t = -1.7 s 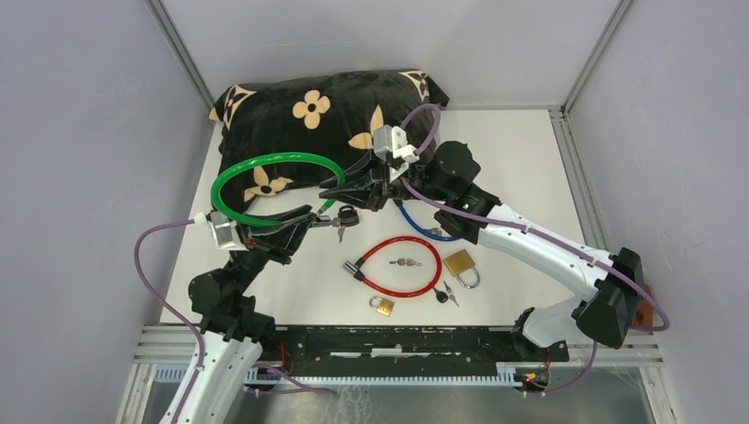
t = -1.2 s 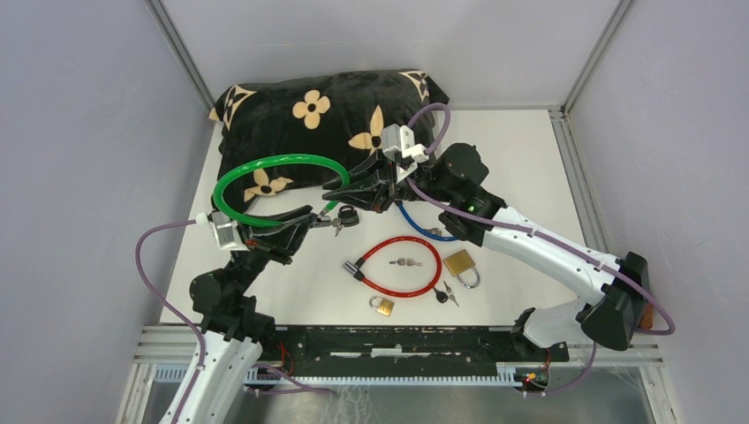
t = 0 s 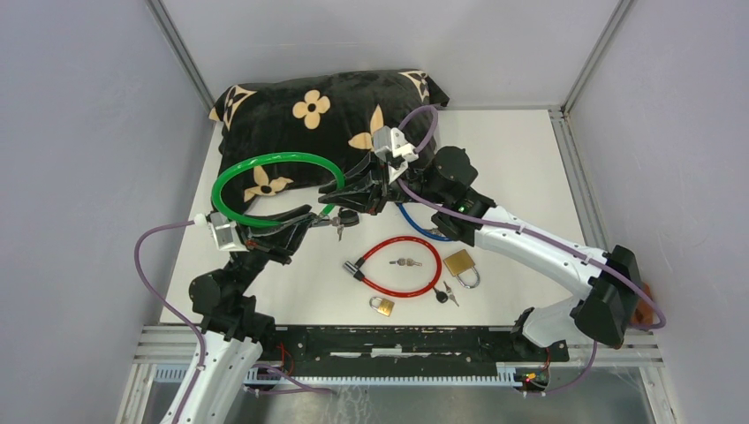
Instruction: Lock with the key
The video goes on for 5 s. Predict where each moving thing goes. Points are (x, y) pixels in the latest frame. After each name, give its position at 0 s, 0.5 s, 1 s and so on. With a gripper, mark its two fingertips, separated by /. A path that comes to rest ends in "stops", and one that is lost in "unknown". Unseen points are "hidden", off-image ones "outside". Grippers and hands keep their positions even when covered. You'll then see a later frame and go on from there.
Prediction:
green cable lock: (279, 190) (262, 184) (251, 200) (252, 204) (252, 201) (250, 195) (248, 182) (248, 171) (250, 175) (251, 178) (257, 175)
silver keys for green lock: (338, 226) (328, 221) (324, 225) (323, 225) (322, 222) stops
robot's left gripper: (311, 207)/(313, 209) (301, 202)/(302, 204) (292, 206)/(294, 208) (293, 207)/(295, 210) (292, 206)/(294, 208) (292, 205)/(294, 207) (290, 199)/(291, 200) stops
robot's right gripper: (319, 194)/(319, 191) (303, 194)/(302, 190) (297, 212)/(296, 201) (313, 227)/(308, 197) (321, 222)/(320, 205) (318, 223)/(317, 213) (314, 212)/(314, 212) (314, 209)/(314, 209) (318, 219)/(320, 195) (323, 220)/(324, 204) (315, 220)/(315, 220)

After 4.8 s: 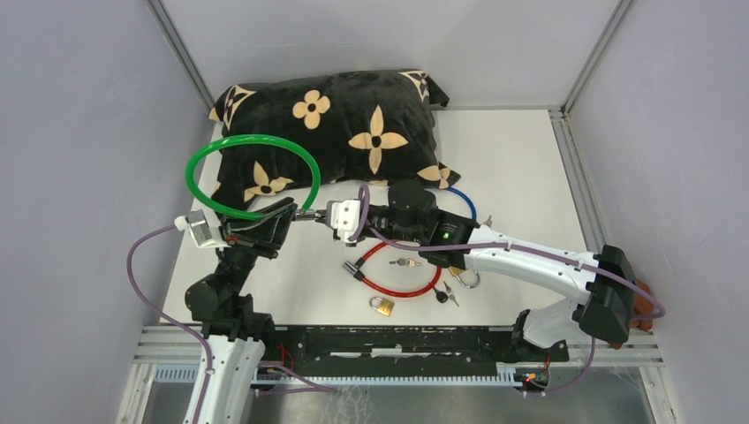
green cable lock: (253, 177) (266, 172) (268, 179) (267, 186) (268, 186) (270, 186) (272, 185) (273, 182) (297, 188) (300, 213) (285, 243)
silver keys for green lock: (323, 218) (322, 220) (323, 229) (321, 230) (321, 229) (322, 228) (323, 228) (326, 229) (354, 230) (378, 233) (372, 239)
robot's left gripper: (292, 198)/(293, 200) (292, 199)/(293, 200) (292, 201)/(293, 203) (292, 204)/(294, 206) (295, 206)/(297, 208) (292, 204)/(294, 206) (292, 204)/(294, 206) (292, 203)/(294, 204) (281, 192)/(283, 193) (256, 219)/(259, 221) (252, 237)/(260, 264)
robot's right gripper: (317, 215)/(317, 212) (314, 224)/(315, 211) (313, 216)/(318, 182) (306, 201)/(306, 198) (309, 203)/(309, 200) (326, 225)/(325, 189) (315, 241)/(313, 223) (318, 225)/(318, 225) (357, 236)/(357, 236) (386, 234)/(386, 234) (384, 237)/(384, 237)

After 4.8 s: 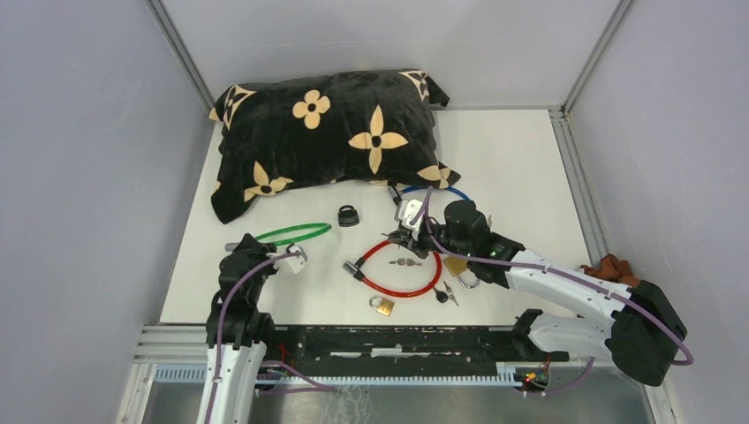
green cable lock: (283, 237) (290, 257) (293, 266) stops
silver keys for green lock: (389, 237) (338, 244) (312, 259) (304, 267) stops
robot's left gripper: (250, 237)/(252, 239) (259, 248)/(256, 281) (262, 253)/(258, 290) (279, 219)/(303, 248) (288, 206)/(315, 215) (303, 218)/(319, 216) (294, 215)/(311, 211) stops
robot's right gripper: (389, 237)/(389, 237) (345, 238)/(345, 238) (304, 258)/(304, 258) (299, 263)/(302, 258) (336, 233)/(345, 217) (438, 261)/(453, 248) (465, 242)/(483, 234) (463, 215)/(478, 210) (453, 219)/(465, 214) (450, 230)/(461, 224) (454, 250)/(466, 244)

